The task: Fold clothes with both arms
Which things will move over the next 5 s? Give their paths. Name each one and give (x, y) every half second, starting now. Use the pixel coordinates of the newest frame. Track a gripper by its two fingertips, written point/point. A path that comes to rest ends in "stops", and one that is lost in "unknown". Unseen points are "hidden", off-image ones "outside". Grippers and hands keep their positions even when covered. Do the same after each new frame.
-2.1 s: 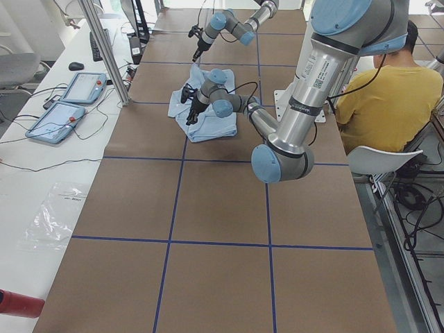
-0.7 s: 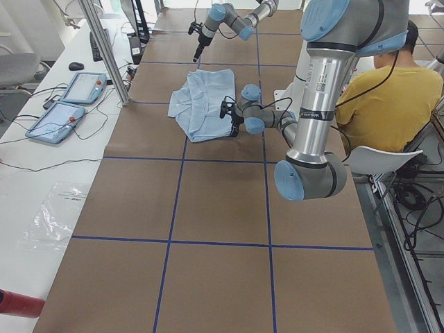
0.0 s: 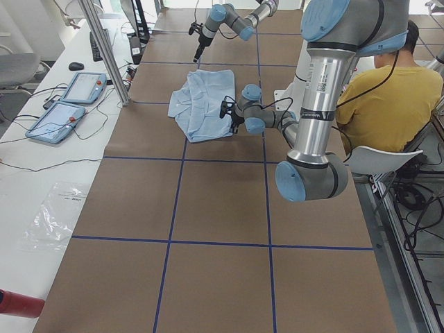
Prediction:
light blue shirt: (205, 105) (196, 114) (187, 123) (182, 128) stops
robot's left gripper: (230, 131)/(230, 131) (197, 145)/(197, 145) (150, 153)/(150, 153) (131, 153)/(136, 147) (133, 154)/(143, 141) (136, 157)/(147, 144) (138, 159)/(148, 146) stops
robot's right gripper: (195, 62)/(199, 54) (196, 63)/(200, 55) (198, 67)/(202, 59) (202, 74)/(207, 68) (204, 92)/(208, 83) (209, 107)/(207, 95) (219, 114)/(213, 104) (218, 114)/(215, 108) (211, 108)/(211, 108) (207, 94)/(207, 94) (211, 95)/(211, 88)

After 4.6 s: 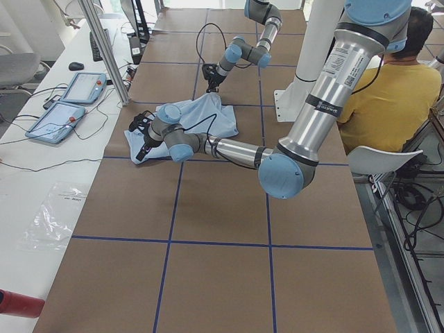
robot's left gripper: (139, 159)/(150, 145) (140, 160)/(150, 146) (142, 160)/(152, 146) (143, 160)/(153, 147) (143, 159)/(153, 146) (143, 159)/(153, 146) (143, 159)/(154, 146) (145, 158)/(156, 144) (162, 149)/(170, 133) (201, 140)/(204, 122) (223, 142)/(221, 126)
robot's right gripper: (208, 93)/(208, 92) (212, 96)/(212, 88) (217, 101)/(222, 93) (224, 106)/(232, 100) (223, 110)/(232, 104) (221, 112)/(231, 106) (220, 113)/(228, 108) (221, 110)/(222, 110) (220, 104)/(220, 104) stops

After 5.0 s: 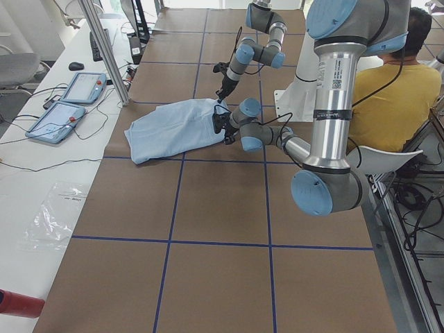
light blue shirt: (182, 128) (181, 128) (180, 128) (180, 127) (189, 124) (202, 119) (212, 116) (209, 120) (206, 123) (204, 124) (202, 126)
robot's left gripper: (223, 142)/(220, 126) (234, 136)/(230, 124) (235, 134)/(231, 124) (233, 123)/(233, 123) (236, 97)/(236, 97) (250, 83)/(250, 83) (257, 77)/(257, 76) (248, 83)/(248, 83) (226, 94)/(226, 94) (206, 110)/(206, 110) (193, 124)/(193, 124)
robot's right gripper: (219, 102)/(219, 102) (219, 102)/(219, 102) (219, 102)/(219, 102) (220, 101)/(220, 101) (226, 89)/(226, 89) (241, 77)/(241, 77) (246, 75)/(246, 75) (228, 81)/(228, 81) (209, 92)/(209, 92) (199, 99)/(199, 99) (189, 103)/(189, 103)

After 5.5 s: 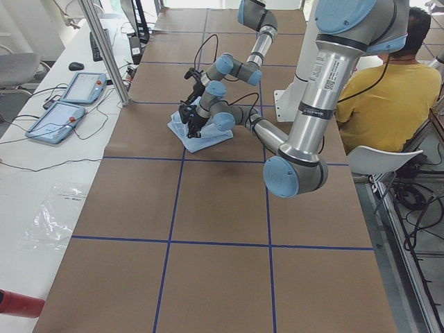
robot's left gripper: (188, 138)/(188, 138) (188, 144)/(188, 141) (191, 146)/(192, 132) (189, 156)/(198, 141) (183, 191)/(197, 175) (193, 229)/(205, 208) (212, 237)/(219, 213) (212, 233)/(220, 208) (210, 236)/(218, 212) stops
robot's right gripper: (183, 107)/(183, 107) (180, 110)/(181, 108) (176, 107)/(180, 100) (178, 86)/(183, 77) (187, 43)/(187, 34) (203, 14)/(200, 7) (225, 8)/(224, 2) (230, 4)/outside stops

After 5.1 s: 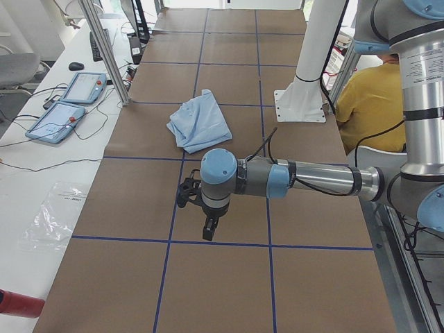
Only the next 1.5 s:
robot's left gripper: (210, 236)/(218, 211) (211, 237)/(219, 212) (212, 238)/(220, 213) (216, 242)/(223, 218)

